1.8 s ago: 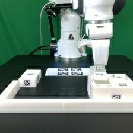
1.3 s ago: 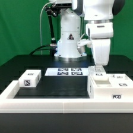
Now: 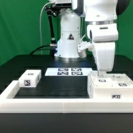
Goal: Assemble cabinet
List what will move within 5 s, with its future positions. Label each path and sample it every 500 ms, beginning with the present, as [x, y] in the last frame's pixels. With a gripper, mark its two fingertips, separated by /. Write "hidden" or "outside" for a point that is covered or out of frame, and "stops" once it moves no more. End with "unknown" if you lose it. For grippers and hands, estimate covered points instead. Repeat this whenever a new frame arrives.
white cabinet door: [101, 78] [102, 80] stops
gripper: [101, 76]/[101, 76] [102, 79]/[101, 79] [102, 80]/[101, 79] [103, 83]/[100, 77] [104, 85]/[98, 75] [101, 76]/[99, 68] [99, 72]/[101, 65] [93, 71]/[106, 65] [91, 70]/[113, 66] [96, 68]/[121, 66] [97, 71]/[122, 70]

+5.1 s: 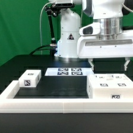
white cabinet door: [102, 81] [102, 81] [102, 81] [102, 81] [102, 81] [102, 81] [102, 81] [102, 81] [102, 81] [102, 81] [99, 80]
gripper: [97, 71]/[122, 70] [95, 74]/[120, 73] [95, 76]/[119, 75] [94, 80]/[118, 79] [95, 82]/[119, 81] [93, 85]/[117, 84] [93, 86]/[117, 84] [94, 86]/[118, 84] [91, 87]/[115, 85] [94, 87]/[111, 85] [102, 86]/[104, 86]

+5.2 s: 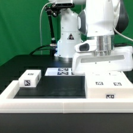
white cabinet door: [98, 79] [99, 77] [105, 73] [104, 73] [105, 73] [105, 74] [104, 75] [106, 82] stops
white cabinet body: [107, 85] [108, 83] [113, 77] [112, 78] [112, 76] [113, 75] [112, 75] [113, 80] stops
gripper: [103, 86]/[103, 86] [103, 84]/[103, 83] [108, 65]/[108, 65] [107, 66]/[107, 66] [108, 58]/[108, 58] [109, 56]/[109, 56] [110, 50]/[110, 50] [111, 50]/[111, 50] [102, 50]/[119, 49] [97, 51]/[124, 49] [72, 55]/[97, 54]

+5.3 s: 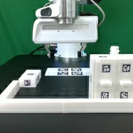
white cabinet top block: [30, 78] [30, 78] [30, 78] [30, 78] [30, 78] [30, 78] [30, 78] [30, 78] [30, 78] [30, 78] [41, 66]
gripper: [54, 57]/[78, 57] [54, 58]/[79, 57] [39, 63]/[63, 61] [24, 66]/[48, 65] [24, 66]/[48, 65] [20, 71]/[43, 71] [17, 74]/[39, 73] [18, 76]/[40, 76] [21, 77]/[37, 77] [22, 77]/[37, 77] [27, 69]/[43, 68]

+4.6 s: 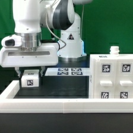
white cabinet top block: [31, 78] [43, 63] [69, 46] [76, 42] [87, 40] [108, 37] [112, 39] [115, 41] [117, 44] [116, 47] [116, 48]
gripper: [22, 77]/[37, 77] [31, 64]/[47, 64] [59, 44]/[77, 43] [69, 40]/[87, 40] [75, 36]/[94, 36] [97, 35]/[117, 34] [100, 37]/[120, 36] [104, 39]/[125, 38] [105, 40]/[127, 39] [104, 46]/[126, 45] [104, 46]/[126, 45]

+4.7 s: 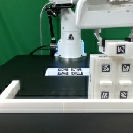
white cabinet door: [106, 82] [106, 82] [106, 82] [106, 82] [108, 82] [109, 82] [109, 83] [108, 83] stops
white cabinet body: [113, 80] [113, 80] [113, 80] [114, 80] [116, 79] [116, 80] [116, 80] stops
gripper: [104, 46]/[126, 45] [104, 46]/[126, 45] [104, 46]/[126, 45] [104, 46]/[126, 45] [107, 45]/[128, 45] [108, 45]/[123, 47] [111, 45]/[118, 47] [115, 45]/[118, 48] [117, 40]/[124, 42] [116, 39]/[128, 41] [111, 39]/outside

